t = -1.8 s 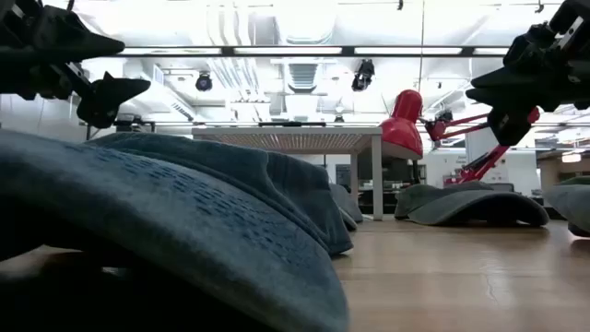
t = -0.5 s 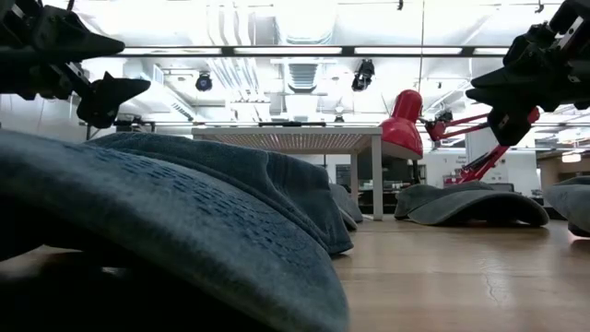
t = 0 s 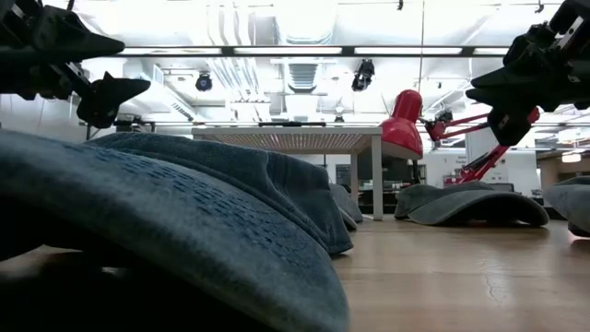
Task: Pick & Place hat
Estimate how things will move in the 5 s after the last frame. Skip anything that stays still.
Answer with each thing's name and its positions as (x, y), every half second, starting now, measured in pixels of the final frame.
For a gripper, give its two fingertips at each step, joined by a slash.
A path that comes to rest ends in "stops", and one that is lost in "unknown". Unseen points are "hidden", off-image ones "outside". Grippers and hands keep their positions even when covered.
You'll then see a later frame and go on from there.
robot's right gripper: (471, 85)/(468, 93) (471, 85)/(468, 93) (471, 85)/(468, 93) (471, 84)/(467, 92) (471, 82)/(468, 91) (464, 46)/(461, 55) (472, 102)/(475, 106) (464, 136)/(478, 139) (459, 159)/(487, 158) (451, 177)/(481, 175) (453, 207)/(486, 206)

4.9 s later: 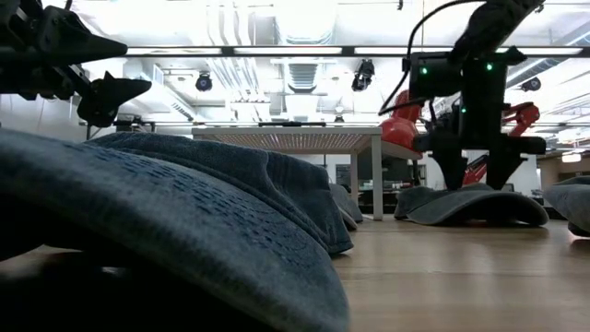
dark grey baseball cap: (471, 206) (474, 199) (478, 193) (481, 187) (438, 126) (395, 64) (359, 40) (340, 78) (336, 111) stops
robot's right gripper: (451, 201)/(484, 201) (459, 223)/(485, 223) (475, 223)/(479, 222) (479, 185)/(481, 186) (470, 129)/(471, 130) (391, 5)/(391, 8) (362, 49)/(364, 52) (351, 81)/(353, 82) (339, 113)/(342, 113) (346, 115)/(349, 115) (345, 115)/(348, 115)

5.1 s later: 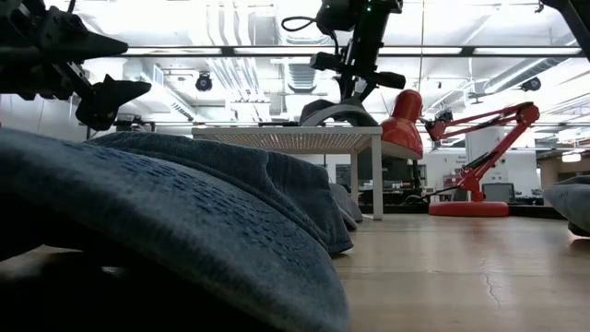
robot's right gripper: (344, 115)/(348, 115) (340, 114)/(352, 116) (337, 112)/(354, 116) (337, 105)/(354, 110) (305, 72)/(320, 82) (287, 63)/(300, 74) (279, 102)/(291, 108) (291, 113)/(304, 115) (296, 113)/(309, 116) (310, 85)/(323, 89) (363, 51)/(375, 59)

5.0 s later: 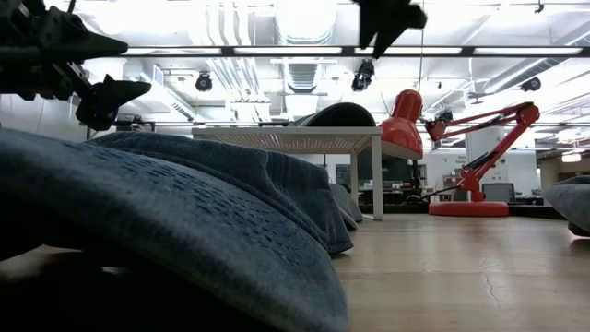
grey baseball cap: (579, 206) (579, 206) (579, 206) (579, 206) (579, 206) (579, 206) (562, 169) (546, 133) (526, 84) (474, 8) (367, 18)
robot's right gripper: (363, 51)/(375, 59) (436, 2)/(447, 19) outside outside outside outside outside outside outside outside (373, 14)/(374, 14)

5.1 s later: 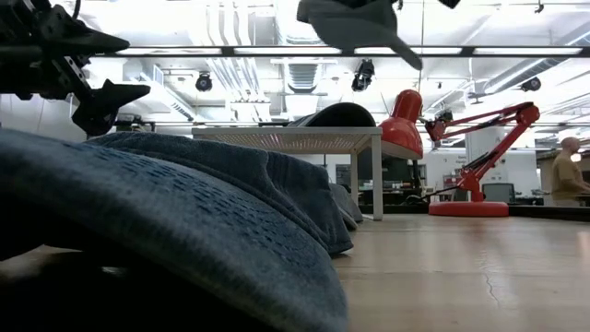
grey baseball cap: (356, 22) (323, 30) (319, 70) (327, 79) (333, 92) (334, 98) (333, 100) (334, 105) stops
robot's right gripper: (369, 19)/(369, 20) (336, 31)/(336, 31) (331, 68)/(331, 68) (336, 79)/(337, 79) (341, 90)/(341, 90) (342, 97)/(343, 97) (339, 97)/(340, 97) (336, 96)/(345, 99) (333, 78)/(347, 83) (330, 47)/(342, 53) (324, 13)/(336, 21)

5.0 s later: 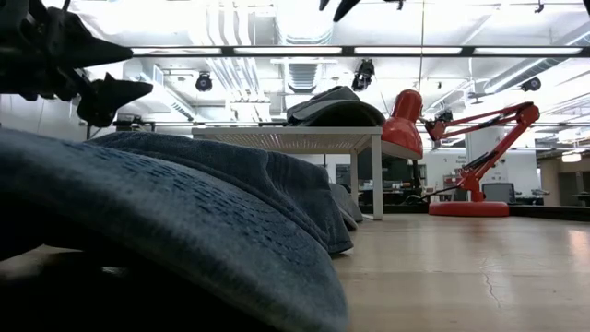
grey baseball cap: (315, 206) (315, 206) (315, 206) (315, 206) (315, 206) (345, 207) (374, 207) (404, 208) (406, 209) (407, 209) (401, 208)
robot's right gripper: (324, 13)/(336, 21) (317, 41)/(338, 54) (276, 88)/(310, 109) (280, 135)/(313, 152) (303, 171)/(337, 183) (322, 192)/(355, 203) (380, 217)/(414, 223) (362, 140)/(394, 151) (364, 187)/(395, 191) (385, 255)/(417, 251) (375, 246)/(385, 244)

